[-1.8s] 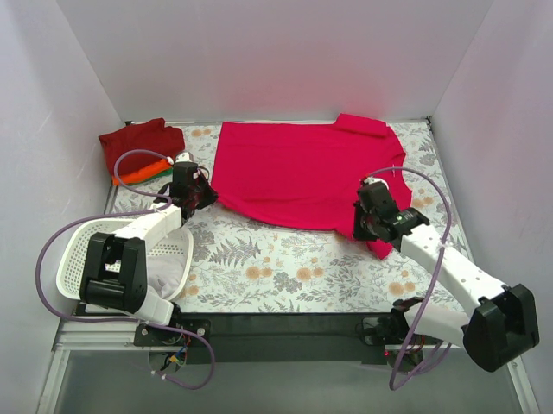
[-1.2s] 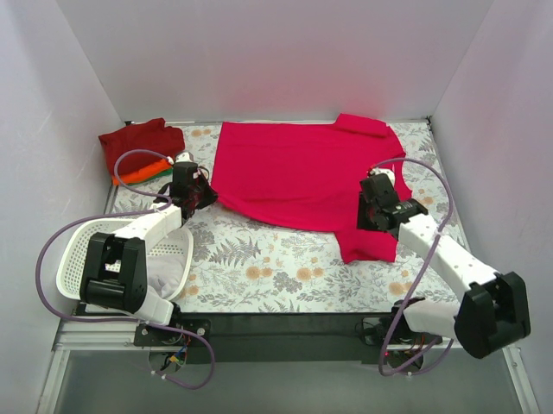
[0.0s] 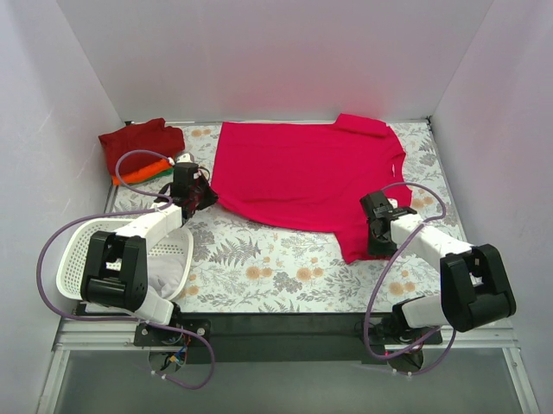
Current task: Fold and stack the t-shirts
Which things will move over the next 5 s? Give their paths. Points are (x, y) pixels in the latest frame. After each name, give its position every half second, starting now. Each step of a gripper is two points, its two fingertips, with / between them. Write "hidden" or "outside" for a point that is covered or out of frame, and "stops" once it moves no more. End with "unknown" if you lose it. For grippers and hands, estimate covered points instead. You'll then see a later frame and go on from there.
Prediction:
crimson t-shirt: (314, 178) (313, 177) (311, 174) (310, 174) (308, 180) (306, 187) (306, 188) (309, 180) (310, 175) stops
robot's left gripper: (214, 197)/(217, 195) (214, 197)/(217, 195) (214, 201)/(217, 199) (214, 197)/(217, 195) (214, 206)/(216, 204) (213, 219)/(216, 217) (214, 220)/(217, 218) (212, 198)/(215, 196) (215, 184)/(218, 183) (211, 189)/(213, 187) (206, 183)/(217, 175)
robot's right gripper: (377, 255)/(385, 256) (381, 243)/(384, 243) (374, 216)/(376, 216) (371, 210)/(373, 210) (375, 223)/(378, 223) (384, 236)/(387, 236) (380, 231)/(383, 231) (372, 189)/(375, 189) (374, 171)/(376, 171) (375, 164)/(377, 164) (375, 165)/(377, 165)

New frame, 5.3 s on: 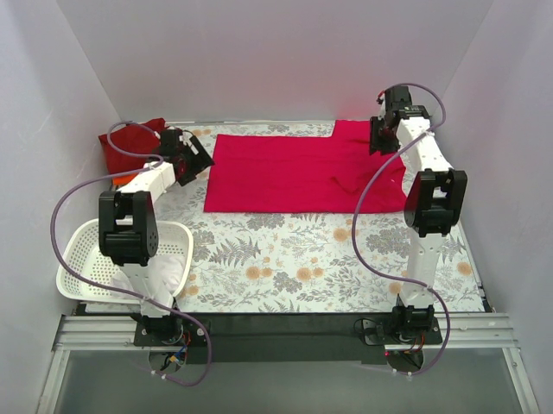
robot's left gripper: (196, 177)/(214, 164) (261, 175)/(283, 169) (269, 193)/(290, 189) (267, 197)/(288, 193) (267, 197)/(288, 194) (266, 199)/(287, 196) (278, 203)/(299, 201) (309, 186)/(331, 187) (317, 203)/(339, 206) stops
robot's right gripper: (371, 154)/(380, 154) (361, 181)/(373, 182) (345, 195)/(354, 196) (345, 189)/(353, 189) (347, 178)/(349, 178) (341, 152)/(346, 152) (364, 167)/(374, 168) (372, 169)/(381, 170) (375, 170)/(383, 172) (372, 166)/(378, 168) (371, 166)/(373, 167)

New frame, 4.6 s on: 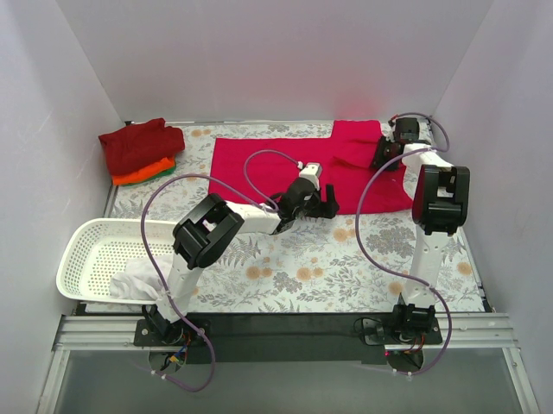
crimson t-shirt: (310, 173) (309, 173) (308, 174) (307, 175) (306, 176) (306, 180) (308, 193) (311, 204) (312, 212) stops
robot's left gripper: (316, 204)/(337, 207) (314, 206)/(335, 208) (313, 207)/(335, 209) (311, 208)/(332, 211) (284, 206)/(308, 208) (262, 209)/(286, 208) (262, 226)/(285, 224) (268, 244)/(291, 242) (265, 250)/(292, 248) (221, 190)/(249, 179) (203, 186)/(227, 177)
robot's right gripper: (371, 167)/(377, 169) (371, 162)/(373, 163) (364, 143)/(371, 146) (365, 159)/(374, 163) (357, 203)/(367, 206) (364, 212)/(375, 214) (367, 229)/(380, 232) (372, 243)/(386, 249) (375, 221)/(390, 226) (367, 213)/(380, 217) (365, 205)/(378, 209)

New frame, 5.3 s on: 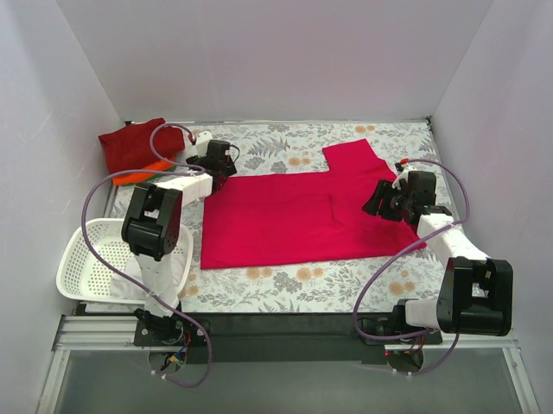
robot's left gripper: (203, 177)/(224, 168) (199, 181)/(215, 174) (207, 178)/(210, 177) (208, 178)/(211, 177) (210, 178)/(213, 176) (211, 178)/(214, 176) (211, 178)/(214, 176) (211, 178)/(214, 176) (211, 178)/(214, 176) (211, 175)/(214, 174) (208, 183)/(211, 181)
robot's right gripper: (363, 207)/(376, 210) (363, 209)/(376, 212) (363, 209)/(376, 212) (368, 151)/(381, 154) (362, 132)/(374, 134) (359, 137)/(372, 138) (356, 138)/(365, 138) (358, 138)/(366, 138) (365, 139)/(367, 139) (372, 140)/(374, 140) (373, 165)/(375, 165)

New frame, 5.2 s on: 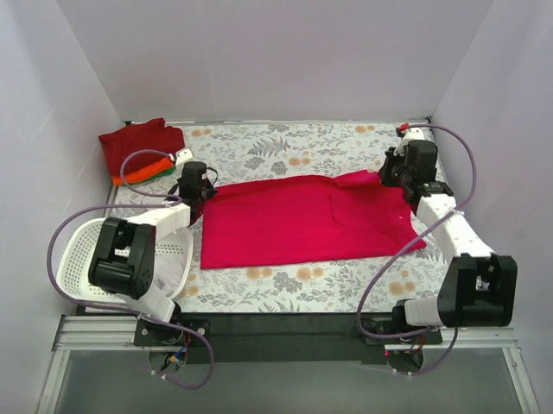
robot's left gripper: (205, 187)/(208, 185) (201, 194)/(204, 192) (199, 198)/(202, 197) (200, 207)/(203, 206) (204, 214)/(207, 212) stops
robot's right gripper: (379, 172)/(381, 172) (388, 186)/(391, 186) (398, 189)/(400, 189) (402, 199)/(405, 199) (380, 207)/(390, 208) (363, 188)/(376, 189) (358, 184)/(370, 185) (356, 188)/(366, 189) (358, 193)/(364, 193) (362, 196)/(364, 196) (361, 207)/(363, 207)

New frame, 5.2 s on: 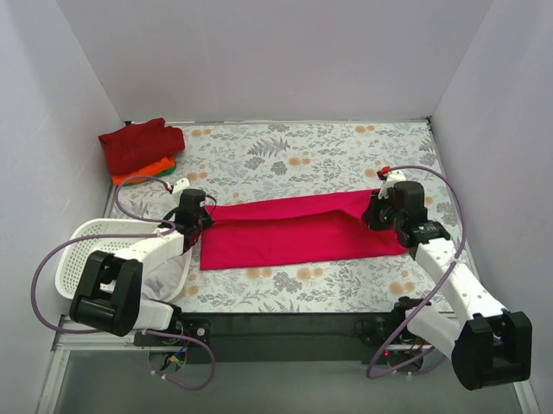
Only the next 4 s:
robot's left gripper: (202, 219)/(205, 217) (202, 227)/(217, 221) (207, 216)/(229, 207) (226, 220)/(250, 213) (224, 213)/(249, 204) (223, 212)/(248, 203) (222, 210)/(246, 200) stops
robot's right gripper: (362, 216)/(364, 216) (361, 231)/(363, 231) (351, 235)/(369, 232) (367, 210)/(387, 211) (387, 201)/(403, 205) (388, 204)/(399, 206) (394, 205)/(396, 205) (402, 204)/(404, 205) (395, 195)/(408, 198)

